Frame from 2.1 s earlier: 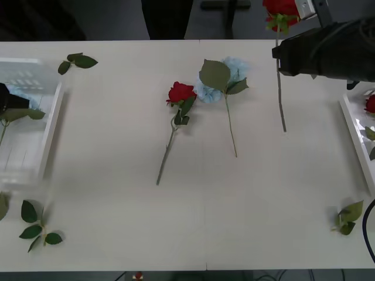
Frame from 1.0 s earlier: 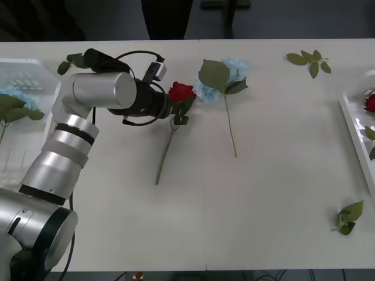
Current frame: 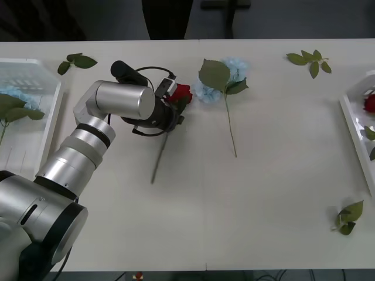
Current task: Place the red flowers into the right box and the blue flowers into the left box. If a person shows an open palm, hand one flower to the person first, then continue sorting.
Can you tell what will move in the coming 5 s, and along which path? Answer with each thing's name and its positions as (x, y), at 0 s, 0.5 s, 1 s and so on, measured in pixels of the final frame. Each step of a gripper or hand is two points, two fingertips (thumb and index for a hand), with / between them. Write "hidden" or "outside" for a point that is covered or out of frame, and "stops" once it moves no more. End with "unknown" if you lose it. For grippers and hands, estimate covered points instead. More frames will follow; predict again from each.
red rose with leaves: (172, 124) (169, 121) (181, 103) (197, 81) (211, 63) (216, 63) (221, 62) (235, 61) (262, 59) (289, 57) (305, 56)
robot's left gripper: (172, 119)/(167, 117) (171, 119)/(170, 119) (167, 105)/(167, 105) (187, 78)/(187, 78) (214, 52)/(213, 52) (222, 46)/(221, 46) (224, 50)/(224, 50) (227, 53)/(227, 52) (230, 55)/(221, 53) (198, 82)/(181, 72) (144, 130)/(139, 106)
robot's right gripper: outside outside (300, 108)/(321, 96) (251, 104)/(273, 90) (276, 107)/(282, 86) (264, 111)/(262, 92) (223, 114)/(227, 99) (216, 109)/(217, 108) (218, 108)/(218, 108) (241, 103)/(241, 103) (351, 95)/(351, 95)

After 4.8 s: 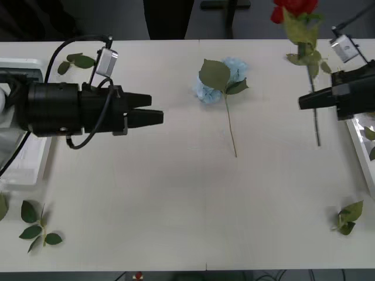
blue flower with leaves: (223, 94) (223, 94) (223, 94) (223, 94) (223, 94) (223, 94) (223, 94) (223, 94) (223, 94) (223, 94) (219, 70)
human hand: outside outside outside (175, 1)/(182, 4) (166, 24)/(180, 37) (157, 47)/(178, 70) (155, 61)/(179, 87) (157, 69)/(182, 92) (157, 73)/(183, 95) (157, 77)/(184, 98) (166, 76)/(188, 98)
robot's left gripper: (162, 114)/(152, 100) (127, 132)/(123, 106) (124, 124)/(119, 97) stops
robot's right gripper: (296, 102)/(296, 102) outside outside outside outside (296, 120)/(321, 107) (233, 126)/(259, 115) (218, 118)/(244, 110) (212, 120)/(237, 110) (216, 123)/(232, 117) (223, 116)/(223, 116)

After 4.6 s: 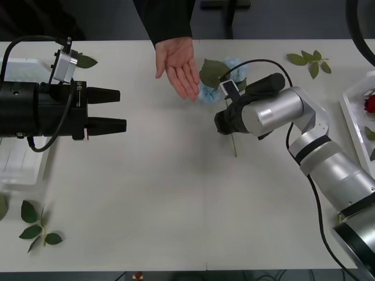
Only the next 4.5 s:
blue flower with leaves: (223, 94) (217, 64) (212, 35) (208, 11) (212, 7) (215, 3) (214, 2) (193, 1) hidden hidden
human hand: (157, 78)/(184, 99) (168, 76)/(189, 97) (178, 74)/(194, 96) (190, 71)/(201, 93) (207, 68)/(213, 86) (223, 64)/(225, 78) (222, 61)/(226, 77) (201, 40)/(207, 57) outside outside
robot's right gripper: (218, 122)/(230, 117) (222, 109)/(223, 109) (228, 61)/(229, 61) (209, 31)/(209, 31) (208, 14)/(208, 14) (205, 17)/(211, 11) (195, 27)/(220, 2) (199, 34)/(223, 9) (260, 62)/(273, 30) (311, 104)/(317, 69)

